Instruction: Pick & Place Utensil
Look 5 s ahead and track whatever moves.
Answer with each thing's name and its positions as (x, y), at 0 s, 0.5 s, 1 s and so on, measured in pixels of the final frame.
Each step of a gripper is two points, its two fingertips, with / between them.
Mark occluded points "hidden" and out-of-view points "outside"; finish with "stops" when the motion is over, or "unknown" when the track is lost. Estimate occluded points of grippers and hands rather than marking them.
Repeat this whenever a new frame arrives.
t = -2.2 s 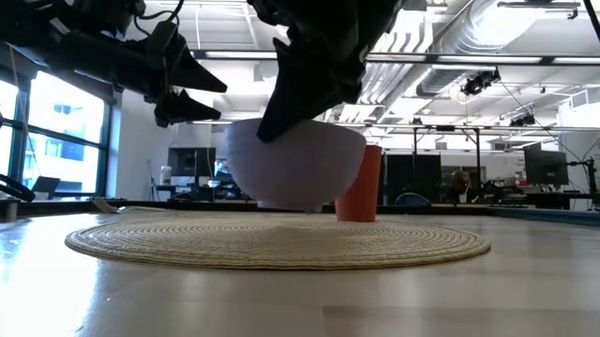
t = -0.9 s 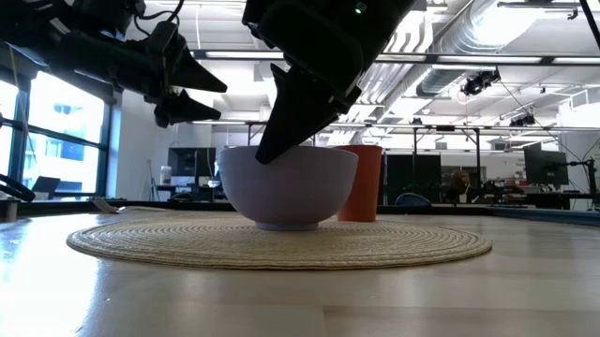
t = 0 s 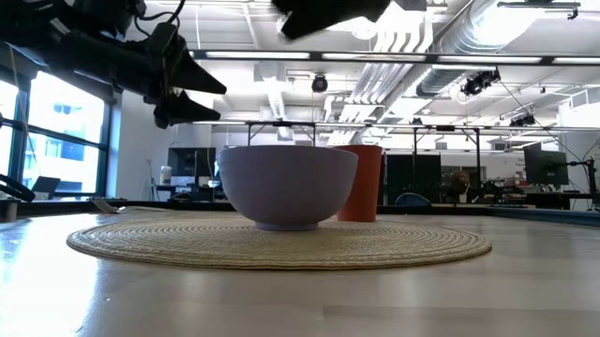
pink straw: hidden hidden hidden hidden hidden hidden hidden hidden hidden (513, 85) (385, 51)
robot's right gripper: (278, 14)/(286, 36) (511, 62)/(492, 80) outside outside outside outside outside outside outside (484, 74)/(484, 74) outside

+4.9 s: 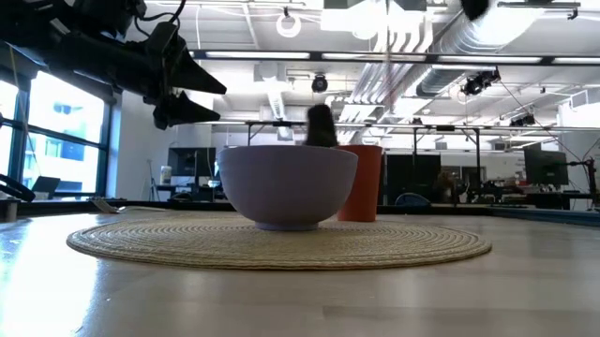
pink straw: (388, 45) (374, 74) (360, 103) (360, 116) (353, 139) (341, 152) stops
robot's left gripper: (219, 115)/(225, 90) (219, 115)/(225, 90) (219, 115)/(225, 90) (219, 115)/(225, 90) (216, 123)/(222, 99) (209, 134)/(216, 105) (191, 149)/(209, 134) (133, 185)/(162, 184) (133, 196)/(159, 197) (132, 199)/(149, 201) (131, 203)/(147, 207)
robot's right gripper: outside outside (357, 74)/(358, 74) (354, 83)/(360, 86) (353, 57)/(363, 62) (361, 47)/(371, 51) (355, 48)/(363, 53) (347, 39)/(354, 46) (349, 34)/(357, 40) (350, 18)/(357, 24) (356, 13)/(363, 19)

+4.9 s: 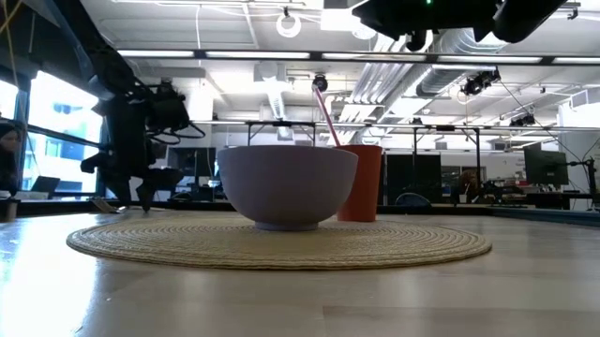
metal fork: (125, 208) (125, 208) (132, 208) (149, 194) (165, 181) (195, 153) (234, 116) (274, 80) (300, 106) (327, 131) (332, 139)
robot's left gripper: (129, 202)/(146, 207) (136, 207)/(146, 209) (142, 209)/(144, 209) (148, 209)/(149, 210) (173, 192)/(174, 193) (205, 154)/(206, 154) (233, 125)/(234, 124) (279, 75)/(279, 74) (320, 101)/(320, 99) (336, 131)/(337, 130) (334, 137)/(334, 136)
robot's right gripper: (355, 12)/(362, 19) (356, 14)/(363, 21) (349, 19)/(355, 27) (346, 11)/(351, 20) (346, 10)/(352, 17) (346, 9)/(352, 17) (346, 10)/(352, 18) (346, 8)/(351, 16) (356, 8)/(361, 16) (363, 5)/(365, 15) (390, 48)/(387, 57)

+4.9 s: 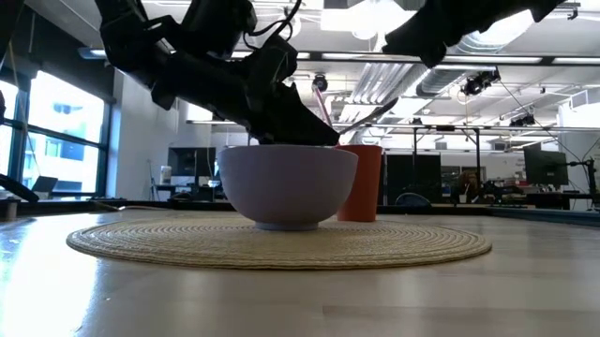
metal fork: (332, 139) (334, 139) (331, 141) (325, 145) (324, 150) (328, 157) (330, 163) (329, 165) stops
robot's left gripper: (334, 137)/(334, 136) (334, 136)/(335, 134) (332, 146)/(332, 145) (325, 138)/(325, 137) (321, 151)/(322, 150) (330, 155)/(331, 154) (325, 164)/(326, 163) (326, 163)/(328, 159) (328, 156)/(330, 151) (308, 128)/(310, 123) (247, 126)/(251, 125)

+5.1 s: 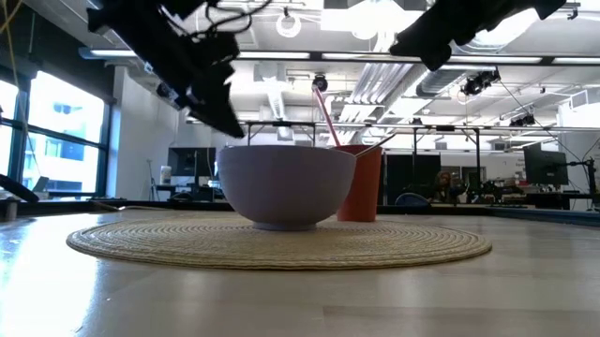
metal spoon: (131, 207) (131, 207) (131, 207) (131, 207) (131, 207) (131, 207) (133, 207) (135, 207) (137, 208) (146, 209) (162, 209)
robot's left gripper: (237, 132)/(242, 132) (197, 167)/(204, 169) (161, 180)/(171, 181) (147, 192)/(163, 196) (143, 189)/(157, 194) (143, 196)/(157, 201) (137, 201)/(149, 205) (135, 209)/(145, 212) (148, 209)/(149, 209) (153, 214)/(154, 215) (183, 209)/(185, 209)

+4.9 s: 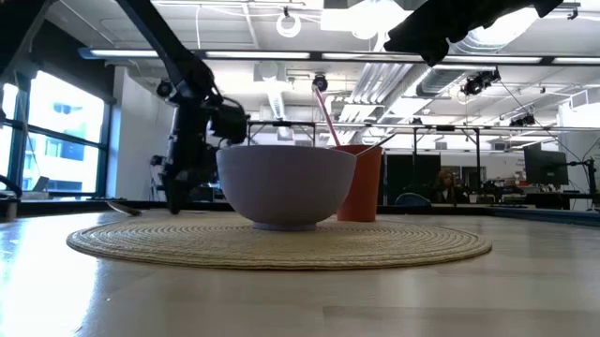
metal spoon: (157, 210) (179, 207) (190, 209) (192, 209) (190, 205) (189, 202) (223, 160) (266, 109) (294, 89) (302, 116) (307, 139)
robot's left gripper: (172, 212)/(173, 213) (193, 203)/(194, 203) (204, 215)/(207, 215) (197, 206)/(201, 205) (196, 214)/(200, 214) (195, 211)/(195, 211) (213, 165)/(213, 165) (267, 90)/(267, 90) (313, 90)/(313, 89) (314, 132)/(315, 132) (314, 133)/(314, 132)

